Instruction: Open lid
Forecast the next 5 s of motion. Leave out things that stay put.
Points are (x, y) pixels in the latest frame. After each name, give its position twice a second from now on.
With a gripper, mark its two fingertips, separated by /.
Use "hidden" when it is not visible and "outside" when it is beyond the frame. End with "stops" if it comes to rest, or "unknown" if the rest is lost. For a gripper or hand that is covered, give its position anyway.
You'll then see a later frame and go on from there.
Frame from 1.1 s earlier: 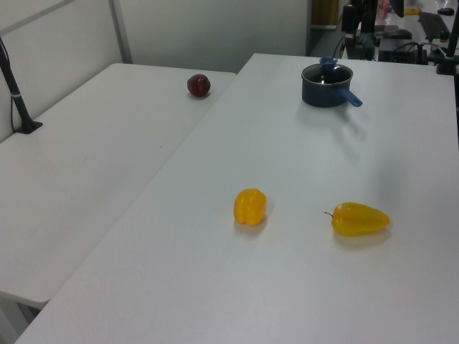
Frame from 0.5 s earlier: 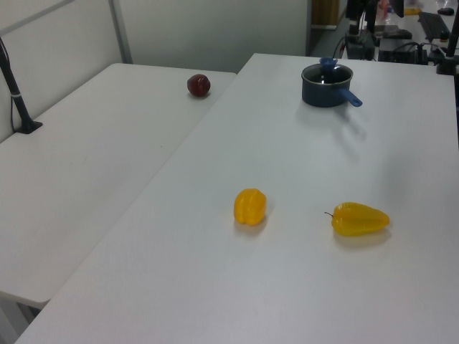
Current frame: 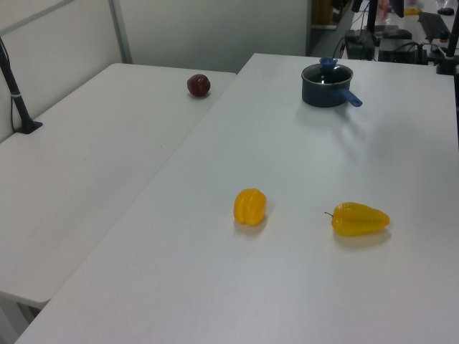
glass pot lid with blue knob: (327, 72) (327, 72) (327, 72) (327, 72) (327, 72) (327, 72) (327, 72) (327, 66) (311, 71) (282, 95) (278, 139)
gripper: (354, 11)/(336, 21) (348, 33)/(329, 41) (343, 48)/(324, 55) (336, 52)/(318, 61) (337, 57)/(320, 67) (338, 59)/(320, 68) (335, 61)/(321, 67) (334, 55)/(322, 60) (321, 45)/(309, 50) (286, 83)/(274, 89) (281, 126)/(270, 135)

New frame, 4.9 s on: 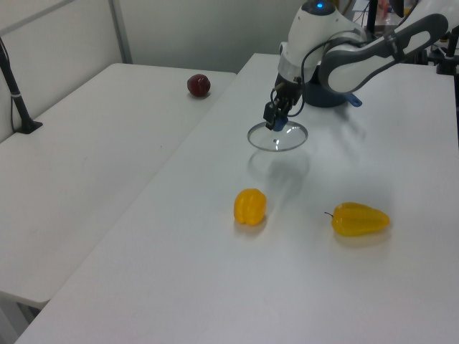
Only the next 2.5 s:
glass pot lid with blue knob: (278, 135) (278, 153) (277, 158) stops
gripper: (282, 119)/(270, 127) (281, 138)/(270, 148) (282, 141)/(270, 152) (288, 132)/(269, 148) (315, 87)/(296, 104) (355, 58)/(345, 74)

